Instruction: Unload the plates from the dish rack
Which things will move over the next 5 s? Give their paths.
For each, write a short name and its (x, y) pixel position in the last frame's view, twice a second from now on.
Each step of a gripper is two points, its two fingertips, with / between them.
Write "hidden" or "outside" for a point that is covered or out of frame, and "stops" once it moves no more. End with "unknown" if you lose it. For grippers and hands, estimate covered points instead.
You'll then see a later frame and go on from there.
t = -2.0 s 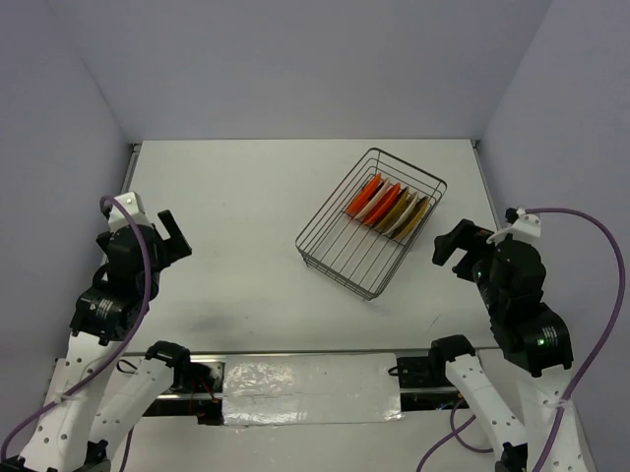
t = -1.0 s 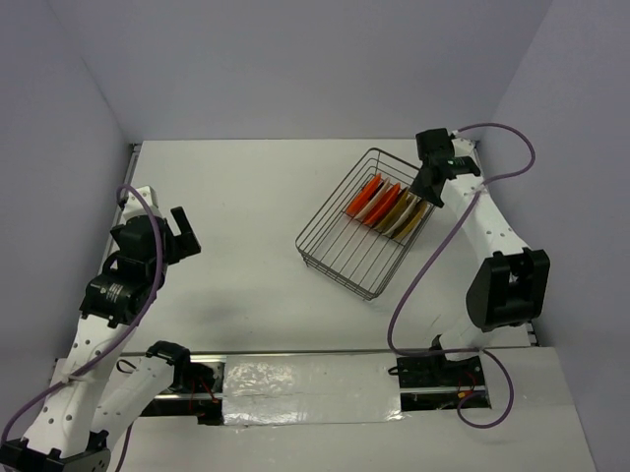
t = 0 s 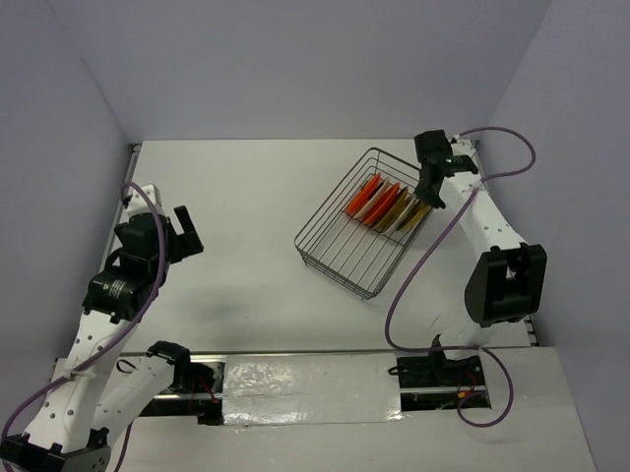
yellow patterned plate: (415, 214) (386, 183) (314, 193) (226, 161) (222, 190) stops
cream plate with dark patch: (402, 214) (398, 214) (398, 214) (398, 214) (398, 214) (398, 214) (398, 214) (398, 214) (399, 211) (392, 174) (326, 192)
yellow patterned plate: (393, 210) (390, 210) (390, 210) (390, 210) (389, 210) (388, 210) (390, 210) (390, 211) (390, 211) (379, 207) (381, 207)
robot's left gripper: (157, 242)/(194, 231) (222, 197)/(250, 192) (299, 201)/(301, 201) (202, 172)/(202, 172) (198, 206)/(215, 184) (165, 205)/(189, 181) (167, 221)/(194, 202) (169, 222)/(196, 204) (170, 223)/(198, 205) (207, 203)/(229, 191) (279, 188)/(294, 185)
robot's right gripper: (430, 202)/(433, 203) (435, 164)/(436, 165) (340, 181)/(342, 181) (363, 177)/(395, 189) (411, 193)/(423, 199) (408, 210)/(410, 211) (410, 184)/(427, 193) (408, 202)/(412, 204) (411, 202)/(413, 203) (420, 168)/(421, 168) (344, 188)/(344, 188)

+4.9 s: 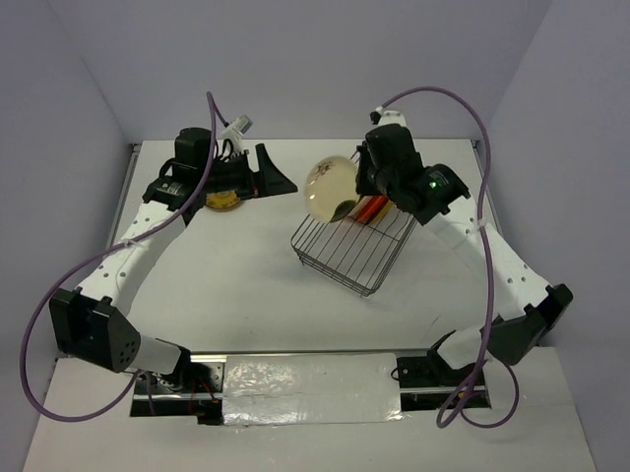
cream plate with dark patch: (332, 189) (307, 202) (235, 230) (237, 240) (240, 247) stops
yellow patterned plate: (381, 207) (381, 207) (381, 207) (381, 207) (382, 207) (389, 203) (370, 187) (324, 188) (297, 184) (249, 186) (222, 187)
robot's left gripper: (277, 190)/(295, 187) (280, 194)/(280, 194) (207, 236)/(207, 236) (206, 264)/(225, 246) (183, 234)/(211, 216) (186, 240)/(215, 224) (209, 206)/(235, 195) (282, 190)/(301, 187) (255, 187)/(255, 187) (188, 199)/(189, 197) (193, 197)/(211, 174)
robot's right gripper: (360, 178)/(360, 178) (328, 184)/(334, 184) (347, 180)/(376, 187) (381, 193)/(403, 200) (393, 197)/(401, 200) (399, 196)/(402, 197) (418, 166)/(420, 166) (352, 177)/(352, 177) (340, 167)/(371, 172) (362, 192)/(395, 198) (373, 199)/(403, 204)

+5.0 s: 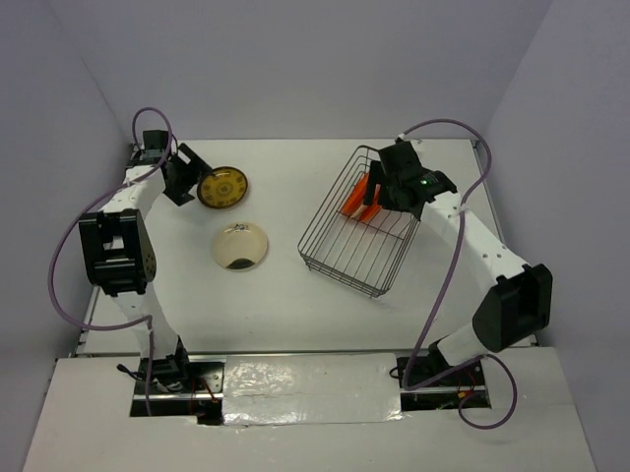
cream plate with dark patch: (366, 198) (366, 198) (366, 198) (366, 198) (372, 192) (377, 175) (355, 174) (280, 204) (236, 233) (240, 242) (241, 244)
robot's left gripper: (193, 197)/(211, 174) (180, 208)/(210, 195) (185, 241)/(217, 233) (187, 242)/(218, 234) (187, 242)/(218, 234) (197, 237)/(226, 229) (276, 176)/(299, 175) (289, 181)/(289, 181) (209, 235)/(210, 235) (201, 247)/(227, 230) (195, 231)/(226, 222)
robot's right gripper: (373, 199)/(403, 204) (386, 193)/(402, 196) (376, 178)/(388, 181) (377, 182)/(383, 184) (385, 179)/(387, 180) (397, 158)/(398, 158) (372, 166)/(372, 166) (335, 173)/(363, 175) (367, 191)/(401, 197) (383, 198)/(408, 202) (382, 191)/(400, 196)

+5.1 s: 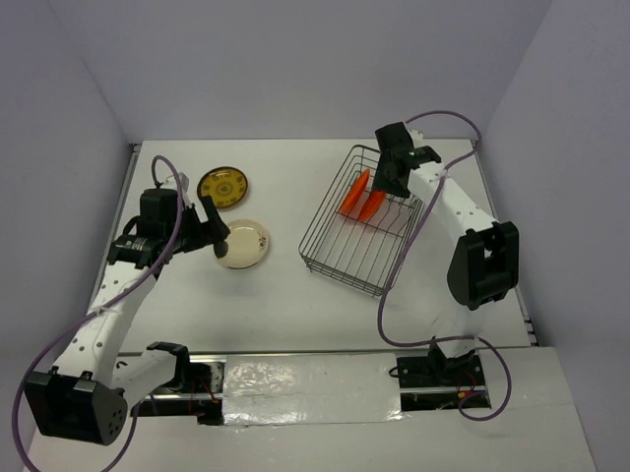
orange plate: (373, 201) (377, 201) (353, 195) (332, 188) (318, 181) (283, 162) (283, 176) stops
orange plate: (354, 192) (355, 193) hidden hidden (355, 193) (355, 193) (355, 193) (355, 193) (358, 191) (360, 163) (329, 181)
robot's left gripper: (197, 239)/(228, 230) (199, 243)/(229, 235) (227, 197)/(254, 193) (293, 181)/(310, 179) (284, 181)/(284, 181) (262, 167)/(265, 165) (251, 204)/(273, 189) (230, 199)/(258, 188) (223, 230)/(252, 223) (252, 210)/(276, 207) (300, 196)/(310, 195)
robot's right gripper: (382, 190)/(398, 194) (393, 190)/(395, 190) (420, 148)/(420, 149) (356, 177)/(356, 177) (357, 168)/(385, 175) (370, 182)/(402, 191) (363, 164)/(379, 168) (364, 183)/(368, 184) (370, 179)/(370, 179) (388, 152)/(388, 152) (353, 169)/(353, 169)

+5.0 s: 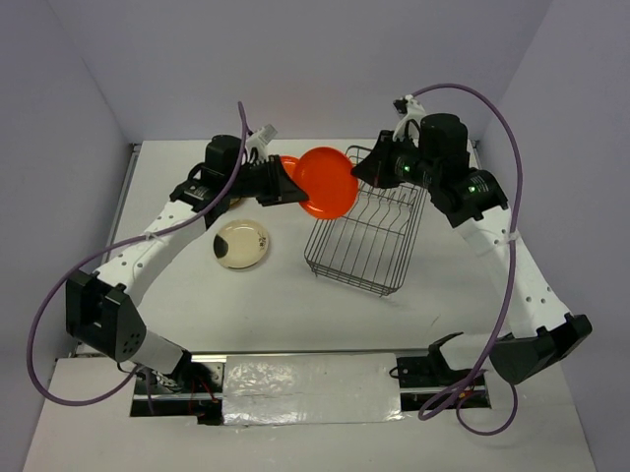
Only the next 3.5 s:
orange plate: (326, 183) (303, 167) (281, 158) (286, 172) stops
robot's left gripper: (304, 197)/(307, 196) (269, 173)/(269, 173) (265, 177)/(266, 177) (257, 178)/(278, 162) (173, 201)/(209, 191) (130, 245)/(170, 235) (134, 258)/(174, 248) (132, 259)/(171, 249)
robot's right gripper: (352, 170)/(352, 170) (361, 179)/(393, 185) (370, 218)/(402, 222) (368, 216)/(399, 220) (413, 203)/(451, 209) (453, 239)/(494, 244) (441, 245)/(480, 247) (428, 242)/(466, 244)

